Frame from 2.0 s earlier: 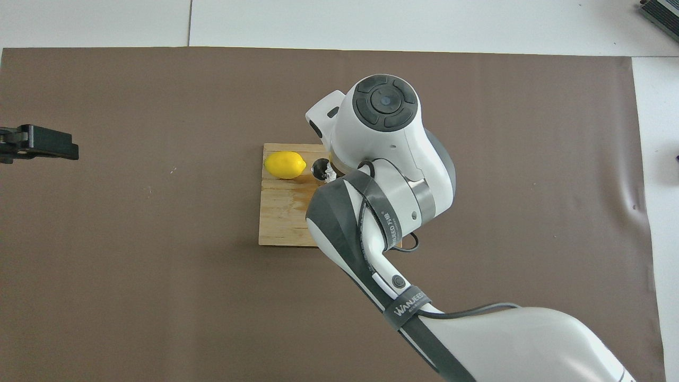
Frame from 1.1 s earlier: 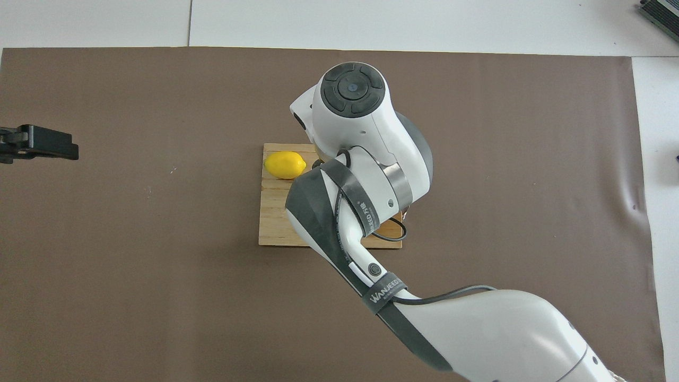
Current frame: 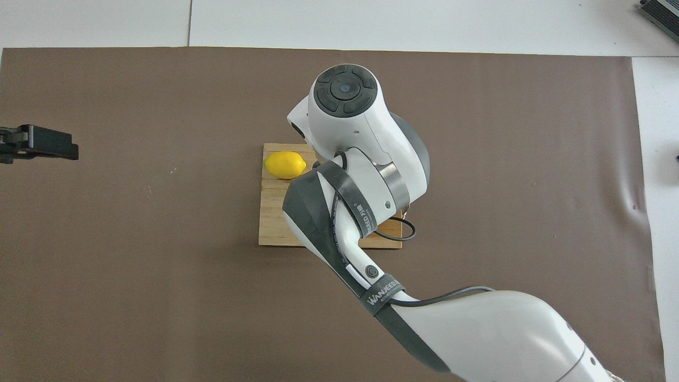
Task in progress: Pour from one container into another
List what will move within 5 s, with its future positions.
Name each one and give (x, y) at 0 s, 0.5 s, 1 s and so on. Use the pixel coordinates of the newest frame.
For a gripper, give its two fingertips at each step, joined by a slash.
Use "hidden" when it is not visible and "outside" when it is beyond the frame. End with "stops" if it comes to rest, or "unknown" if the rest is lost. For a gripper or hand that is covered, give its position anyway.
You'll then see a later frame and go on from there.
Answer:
small clear plastic cup: hidden hidden hidden hidden (347, 131) (446, 123) (550, 150) (585, 187) (568, 188) (559, 178) (559, 178)
robot's left gripper: (70, 151)/(8, 155) (70, 151)/(8, 155) (70, 151)/(8, 155) (70, 151)/(8, 155) (70, 151)/(8, 155) (70, 151)/(8, 155) (70, 151)/(8, 155) (70, 151)/(8, 155) (70, 151)/(8, 155) (73, 151)/(11, 155) (87, 159)/(26, 162)
robot's right gripper: (338, 163)/(339, 184) (343, 161)/(345, 183) (340, 158)/(342, 180) (334, 144)/(334, 167) (337, 132)/(335, 155) (436, 113)/(431, 135) (559, 131)/(553, 151) (584, 179)/(582, 198) (563, 176)/(561, 195) (567, 152)/(563, 189) (603, 132)/(587, 166)

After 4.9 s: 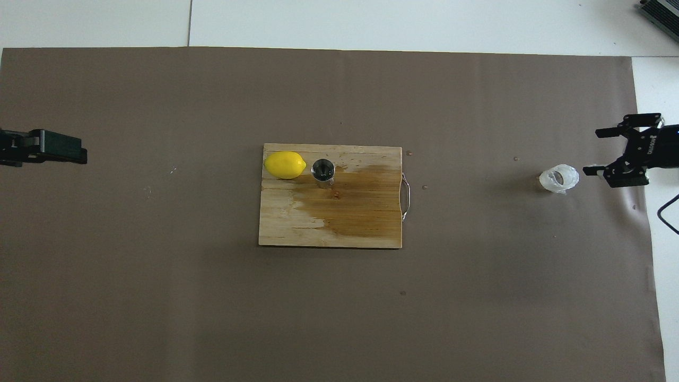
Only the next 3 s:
robot's left gripper: (79, 155)/(17, 158) (119, 169)/(59, 172) (169, 178)/(113, 185) (176, 178)/(121, 188) (162, 176)/(107, 184) (123, 177)/(65, 180) (86, 174)/(26, 173)
robot's right gripper: (594, 134)/(582, 169) (619, 132)/(583, 152) (636, 147)/(590, 140) outside/(641, 148) outside/(648, 158) outside/(637, 170) outside/(635, 173)

